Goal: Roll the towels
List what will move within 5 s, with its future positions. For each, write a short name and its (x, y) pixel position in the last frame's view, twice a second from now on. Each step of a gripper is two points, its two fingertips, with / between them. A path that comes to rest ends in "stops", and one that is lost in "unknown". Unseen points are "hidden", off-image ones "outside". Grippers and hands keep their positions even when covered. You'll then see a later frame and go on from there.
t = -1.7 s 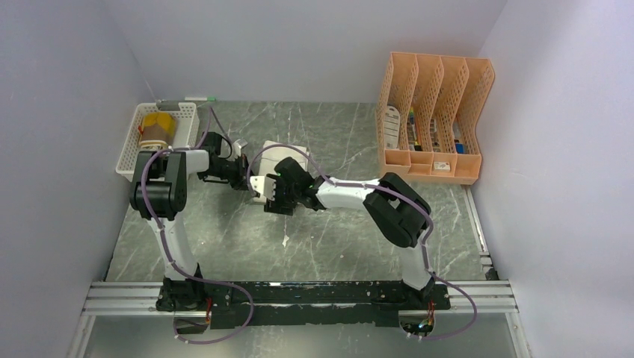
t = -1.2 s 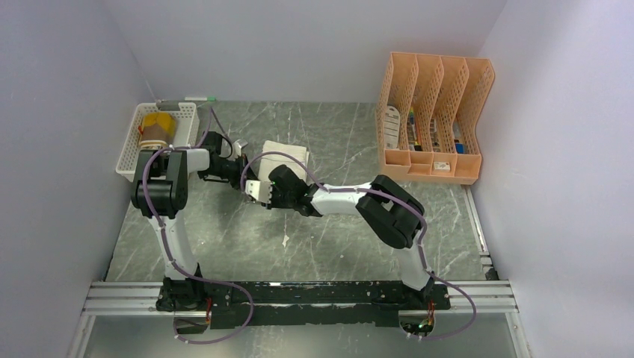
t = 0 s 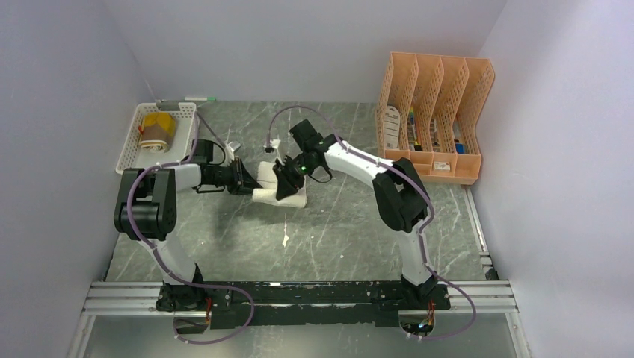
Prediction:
robot's left gripper: (263, 191)/(264, 190) (265, 202)/(265, 202) (239, 178)/(241, 177) (259, 184)/(261, 183) (266, 194)/(268, 193) (265, 198)/(267, 197) stops
robot's right gripper: (277, 199)/(277, 197) (279, 199)/(280, 198) (281, 195)/(282, 194) (277, 195)/(278, 194) (277, 194)/(279, 193) (273, 192)/(279, 189) (292, 184)/(302, 176) (297, 194)/(307, 185) (300, 172)/(312, 157) (295, 207)/(298, 180) (296, 214)/(300, 190)

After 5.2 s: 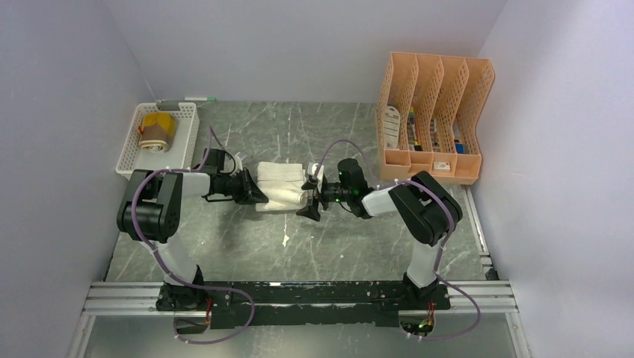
robot's left gripper: (266, 201)/(268, 200) (266, 201)/(268, 200) (266, 194)/(267, 193) (264, 188)/(267, 186) (272, 188)/(274, 187) (277, 198)/(278, 197) (277, 198)/(278, 196) (276, 197)/(278, 196) stops
robot's right gripper: (296, 213)/(300, 190) (296, 205)/(298, 197) (291, 204)/(292, 200) (294, 206)/(294, 206) (292, 203)/(292, 203) (293, 204)/(294, 205) (307, 190)/(321, 187) (290, 216)/(300, 188) (288, 221)/(289, 194) (279, 205)/(279, 184) (279, 199)/(279, 192)

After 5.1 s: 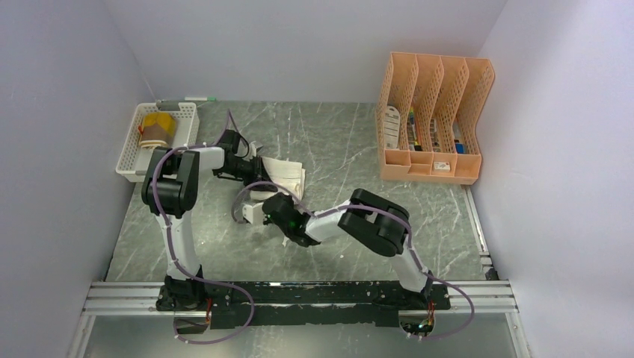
white towel: (278, 182) (272, 188) (268, 207) (267, 209) (267, 211) (267, 211) (265, 210) (262, 208) stops
robot's left gripper: (275, 191)/(276, 190) (237, 158)/(240, 156) (247, 175)/(249, 173) (256, 208)/(257, 207) (252, 211)/(253, 210) (237, 206)/(237, 205) (230, 184)/(231, 184) (256, 200)/(257, 200) (254, 205)/(255, 205) stops
robot's right gripper: (278, 195)/(279, 195) (275, 204)/(276, 204) (271, 214)/(271, 214) (271, 219)/(271, 219) (271, 206)/(271, 206) (271, 209)/(271, 209) (265, 203)/(265, 203) (265, 205)/(265, 205) (263, 204)/(268, 202) (276, 170)/(292, 150) (261, 202)/(267, 192)

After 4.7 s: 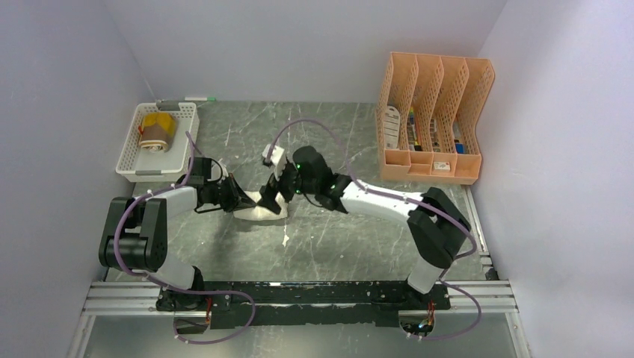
white towel: (262, 206) (261, 205) (259, 203) (258, 203) (258, 202) (259, 201) (259, 197) (265, 193) (273, 187) (266, 186) (270, 192)
robot's left gripper: (254, 205)/(254, 205) (252, 205)/(252, 205) (249, 204)/(250, 204) (247, 203)/(247, 203) (248, 203)/(249, 203) (250, 202)/(251, 202) (251, 202)/(251, 201) (250, 197)/(251, 196) (221, 139)/(221, 138) (235, 167)/(240, 163) (236, 142)/(239, 149)
robot's right gripper: (258, 202)/(270, 178) (273, 203)/(275, 200) (278, 208)/(278, 208) (264, 204)/(280, 182) (273, 241)/(278, 212) (257, 224)/(258, 206) (254, 211)/(253, 192) (257, 195)/(257, 195) (273, 189)/(273, 188) (275, 184)/(276, 184) (273, 194)/(273, 194)

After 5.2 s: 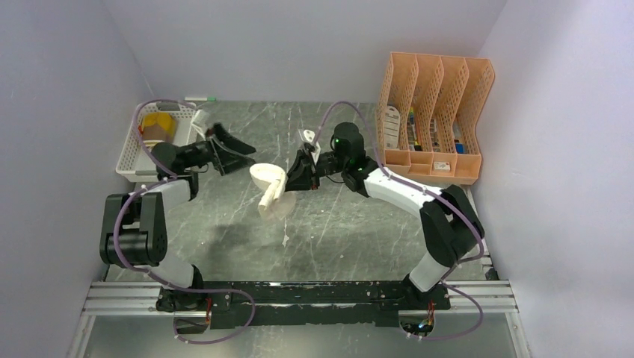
white towel: (272, 189) (280, 197) (287, 192) (288, 178) (289, 163) (291, 152) (286, 142) (280, 137) (276, 136) (272, 138) (270, 141)
robot's left gripper: (255, 151)/(254, 162) (268, 156)/(263, 174) (265, 150)/(259, 172) (281, 155)/(272, 175) (282, 156)/(272, 178) (284, 148)/(278, 168) (281, 138)/(281, 165) (279, 135)/(281, 156) (275, 127)/(284, 152) (275, 127)/(286, 145) (275, 131)/(284, 147)
robot's right gripper: (278, 189)/(278, 189) (286, 194)/(286, 194) (296, 191)/(296, 191) (293, 176)/(293, 176) (294, 159)/(294, 159) (293, 147)/(293, 147) (290, 139)/(290, 139) (285, 135)/(285, 135) (280, 129)/(280, 129) (274, 134)/(274, 134) (274, 138)/(274, 138)

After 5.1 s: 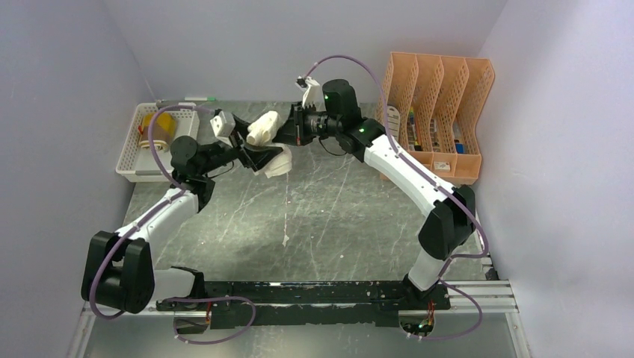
white towel: (269, 141) (266, 142) (262, 147) (248, 141) (189, 103) (172, 106) (177, 131) (178, 132) (180, 130) stops
robot's left gripper: (274, 132)/(283, 151) (274, 130)/(279, 148) (269, 134)/(270, 144) (264, 136)/(264, 138) (194, 75)/(199, 77) (174, 113)/(179, 113) (186, 131)/(190, 131) (182, 119)/(186, 119) (171, 114)/(194, 115) (135, 70)/(167, 74) (237, 130)/(260, 139)
robot's right gripper: (273, 138)/(273, 138) (272, 138)/(272, 138) (269, 142)/(269, 142) (267, 147)/(269, 144) (321, 138)/(345, 131) (328, 153)/(352, 147) (330, 158)/(354, 152) (328, 160)/(352, 155) (326, 163)/(349, 157) (324, 161)/(348, 156) (339, 142)/(366, 145)

